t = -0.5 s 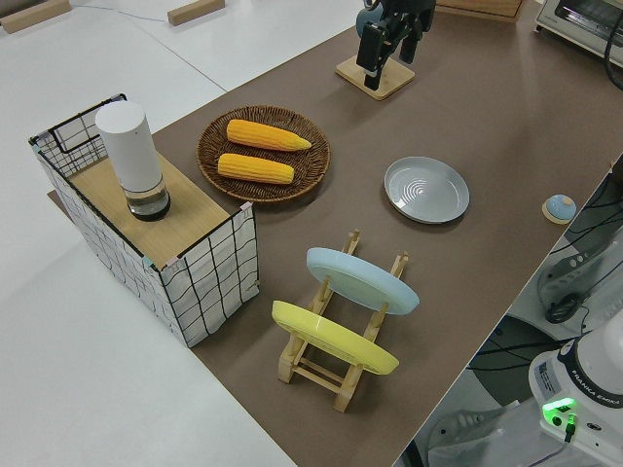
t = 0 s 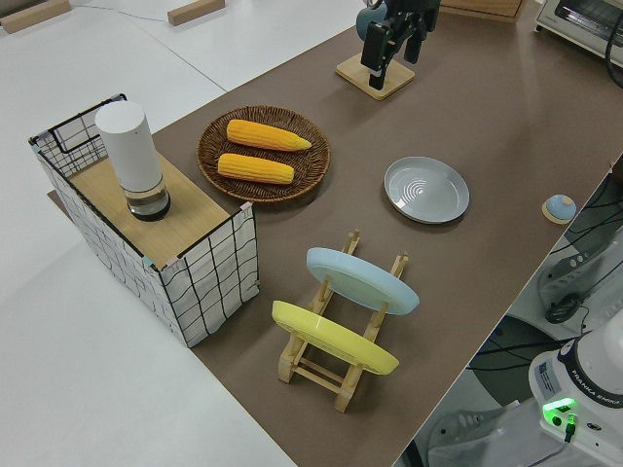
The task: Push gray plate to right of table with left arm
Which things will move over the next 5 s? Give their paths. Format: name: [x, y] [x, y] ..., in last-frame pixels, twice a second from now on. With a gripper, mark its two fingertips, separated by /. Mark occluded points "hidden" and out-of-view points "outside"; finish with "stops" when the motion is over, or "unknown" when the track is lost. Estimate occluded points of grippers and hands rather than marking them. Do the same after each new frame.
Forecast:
gray plate: [426, 190] [426, 190] [426, 190] [426, 190] [426, 190] [426, 190] [426, 190] [426, 190] [431, 187] [435, 183] [449, 167]
black robot gripper: [376, 88]/[410, 62] [379, 94]/[413, 68] [383, 104]/[417, 77] [388, 134]/[420, 108] [392, 165]/[423, 140] [399, 200]/[427, 176] [401, 220]/[427, 197] [399, 226]/[424, 204] [406, 221]/[422, 205] [412, 216]/[420, 207] [429, 196]/[433, 191]

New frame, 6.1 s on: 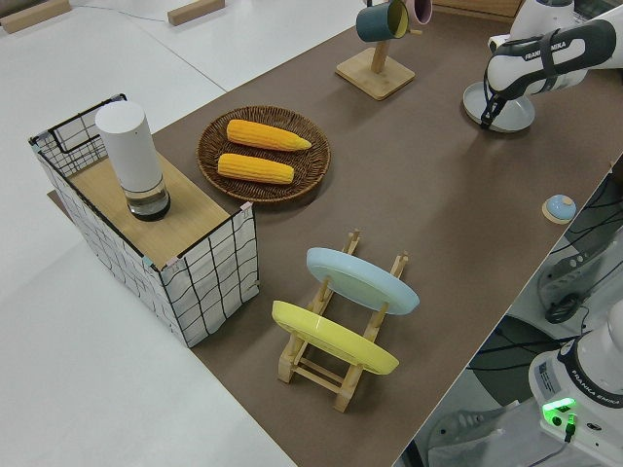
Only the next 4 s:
gray plate: [498, 106] [513, 96] [520, 92] stops
black robot gripper: [485, 128]/[488, 124] [501, 117]/[504, 113] [508, 113]/[511, 109] [509, 112]/[513, 107] [497, 115]/[506, 104] [484, 117]/[499, 101] [470, 118]/[490, 97] [445, 110]/[468, 89] [414, 89]/[440, 69]

